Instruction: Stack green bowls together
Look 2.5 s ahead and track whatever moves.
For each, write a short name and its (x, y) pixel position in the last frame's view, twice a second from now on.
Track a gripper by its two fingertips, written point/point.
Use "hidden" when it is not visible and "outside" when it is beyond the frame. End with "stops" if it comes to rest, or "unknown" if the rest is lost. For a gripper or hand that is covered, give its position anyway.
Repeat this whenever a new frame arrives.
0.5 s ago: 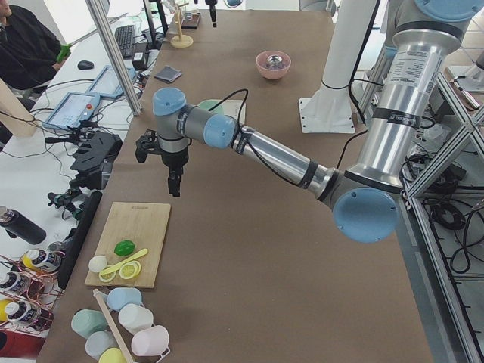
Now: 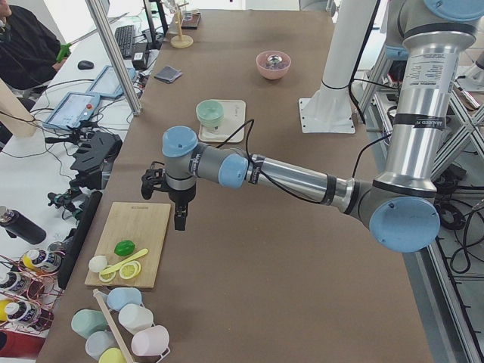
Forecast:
robot's left gripper: (181, 226)/(185, 203) (190, 243)/(192, 218) (196, 251)/(196, 223) (199, 254)/(198, 227) stops
robot's right gripper: (231, 4)/outside (239, 2)/outside stops

